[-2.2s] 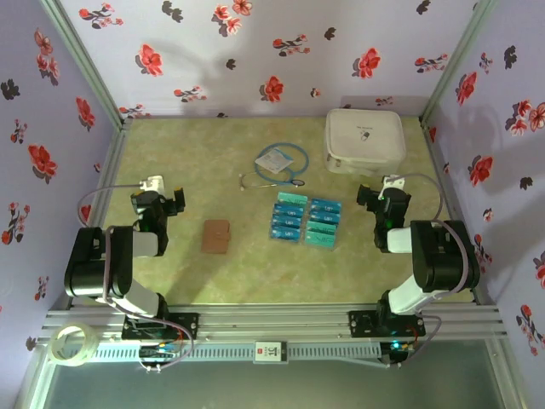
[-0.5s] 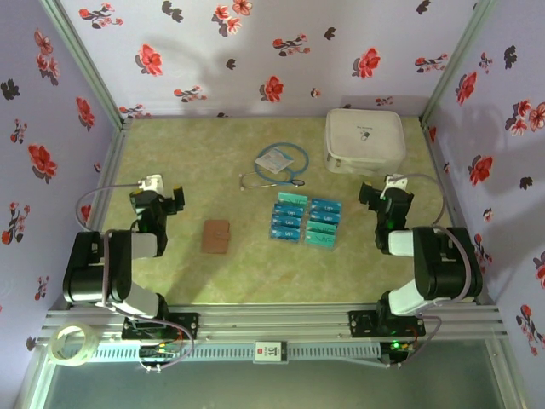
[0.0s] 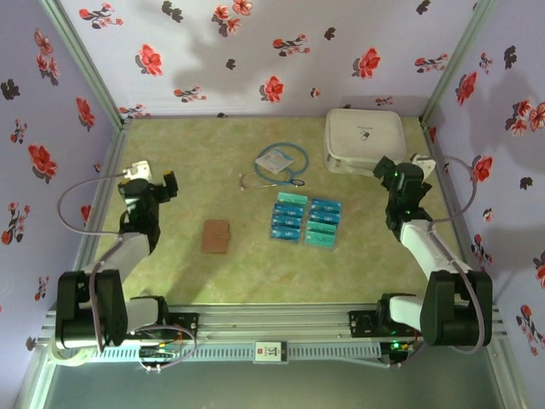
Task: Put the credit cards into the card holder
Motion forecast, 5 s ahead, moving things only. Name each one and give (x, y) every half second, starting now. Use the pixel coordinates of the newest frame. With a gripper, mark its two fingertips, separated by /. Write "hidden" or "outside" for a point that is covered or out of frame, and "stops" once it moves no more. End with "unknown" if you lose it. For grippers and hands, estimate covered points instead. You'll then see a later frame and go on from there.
brown leather card holder: (215, 236) (215, 236) (215, 236) (215, 236) (215, 236) (215, 236) (215, 236) (215, 236) (216, 236) (221, 234) (231, 232)
clear rack of blue and teal credit cards: (305, 221) (305, 221) (305, 221) (305, 220) (306, 215) (308, 206) (307, 199) stops
robot's left gripper: (135, 180)/(166, 173) (158, 186)/(187, 174) (167, 201)/(194, 189) (168, 204)/(195, 191) (169, 206)/(196, 193) (169, 206)/(196, 194) (170, 207)/(198, 196) (177, 220)/(203, 207) (191, 240)/(214, 227) (207, 238)/(229, 226) (219, 233)/(241, 221)
robot's right gripper: (389, 162)/(416, 179) (330, 179)/(355, 184) (281, 231)/(304, 225) (278, 250)/(301, 244) (280, 248)/(304, 242) (287, 232)/(311, 230) (285, 224)/(308, 223) (280, 227)/(304, 225) (259, 232)/(279, 232) stops

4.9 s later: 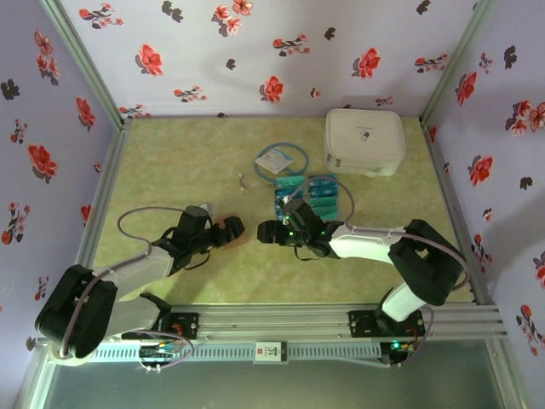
brown leather card holder: (231, 232) (232, 232) (232, 232) (232, 232) (234, 225) (235, 214) (234, 202) (231, 197) (231, 198) (231, 202) (230, 209)
robot's left gripper: (220, 237)/(241, 225) (204, 219)/(227, 206) (211, 223)/(234, 210) (217, 224)/(240, 212) (219, 222)/(242, 210) (202, 200)/(222, 185) (216, 198)/(227, 182) (219, 188)/(225, 176) (222, 185)/(223, 181) (222, 185)/(223, 185) (222, 192)/(222, 192)
robot's right gripper: (260, 232)/(276, 233) (255, 234)/(268, 236) (247, 234)/(256, 235) (241, 235)/(247, 237) (244, 236)/(244, 236) (250, 210)/(250, 210) (244, 203)/(244, 203) (241, 203)/(241, 203) (241, 205)/(241, 205) (252, 203)/(259, 207) (240, 198)/(257, 195)

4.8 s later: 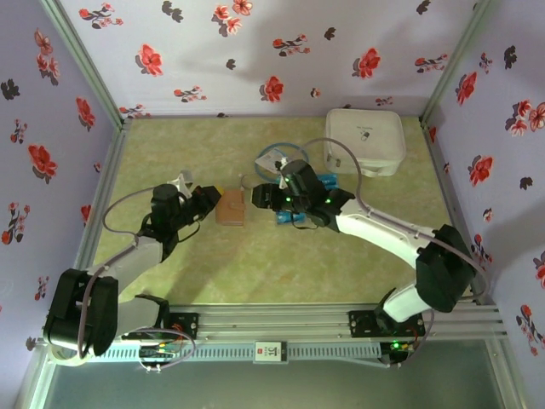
brown leather card holder: (230, 208) (229, 210) (228, 212) (229, 213) (229, 214) (229, 215) (229, 215) (227, 218) (230, 231) (240, 239) (246, 239)
robot's left gripper: (222, 191)/(222, 190) (221, 194)/(221, 194) (221, 194)/(221, 194) (222, 195)/(222, 195) (223, 196)/(223, 196) (223, 196)/(223, 196) (222, 196)/(223, 195) (221, 205)/(227, 199) (220, 213)/(229, 204) (219, 219)/(228, 210) (222, 228)/(236, 221)
robot's right gripper: (255, 196)/(269, 197) (234, 212)/(251, 207) (229, 208)/(246, 204) (234, 210)/(249, 206) (263, 208)/(278, 206) (247, 213)/(260, 212) (249, 212)/(250, 212) (236, 207)/(236, 207) (236, 211)/(236, 211) (256, 223)/(256, 223) (271, 228)/(271, 228)

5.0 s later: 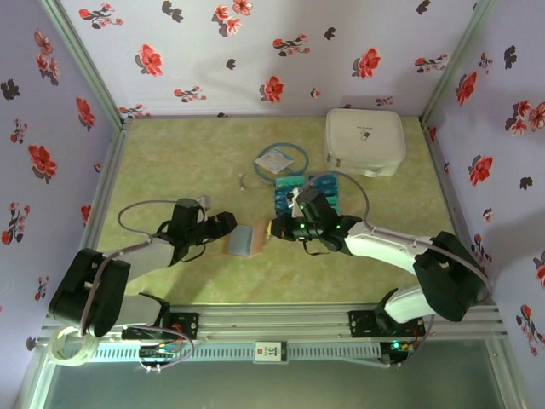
robot's left gripper: (222, 228)/(235, 221) (223, 232)/(240, 228) (233, 235)/(238, 233) (236, 229)/(237, 229) (235, 231)/(237, 230) (230, 228)/(240, 225) (232, 224)/(237, 222) (235, 222)/(235, 222) (245, 217)/(245, 217) (240, 217)/(240, 217) (237, 219)/(237, 219)
robot's right gripper: (271, 228)/(271, 228) (280, 235)/(281, 236) (289, 242)/(293, 243) (291, 229)/(299, 231) (267, 237)/(273, 237) (269, 245)/(272, 245) (269, 245)/(272, 245) (268, 243)/(271, 243) (263, 240)/(265, 241) (267, 238)/(273, 238) (259, 225)/(265, 225)

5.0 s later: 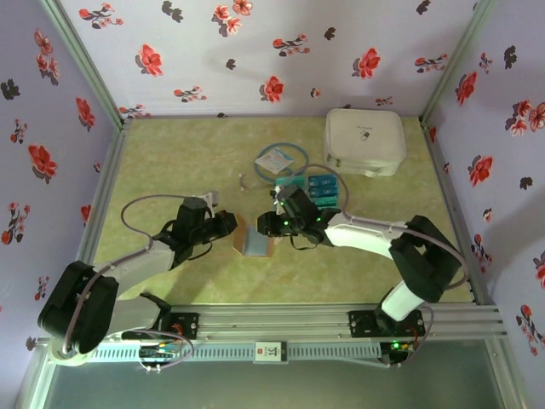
robot's left gripper: (237, 219)/(237, 219) (222, 228)/(231, 226) (213, 234)/(226, 233) (214, 222)/(231, 222) (231, 220)/(247, 216) (232, 236)/(246, 231) (230, 237)/(246, 232) (227, 225)/(246, 221) (226, 223)/(247, 218) (229, 229)/(249, 225) (231, 235)/(250, 235)
robot's right gripper: (259, 225)/(265, 225) (263, 241)/(267, 241) (263, 241)/(267, 241) (262, 241)/(267, 241) (263, 237)/(268, 238) (267, 240)/(271, 241) (267, 240)/(271, 240) (266, 225)/(274, 226) (268, 226)/(276, 227) (268, 227)/(276, 228) (264, 228)/(271, 229)

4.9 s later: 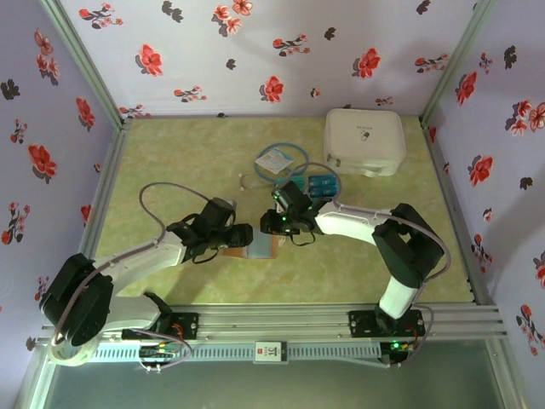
robot's left gripper: (231, 234)/(249, 233) (232, 240)/(249, 241) stops
robot's right gripper: (264, 227)/(271, 228) (262, 229)/(270, 230) (260, 228)/(267, 229) (258, 226)/(265, 227) (258, 228)/(265, 229) (258, 228)/(265, 229) (258, 230)/(265, 230) (259, 233)/(266, 234) (253, 231)/(260, 233) (249, 228)/(258, 229) (251, 224)/(263, 226)

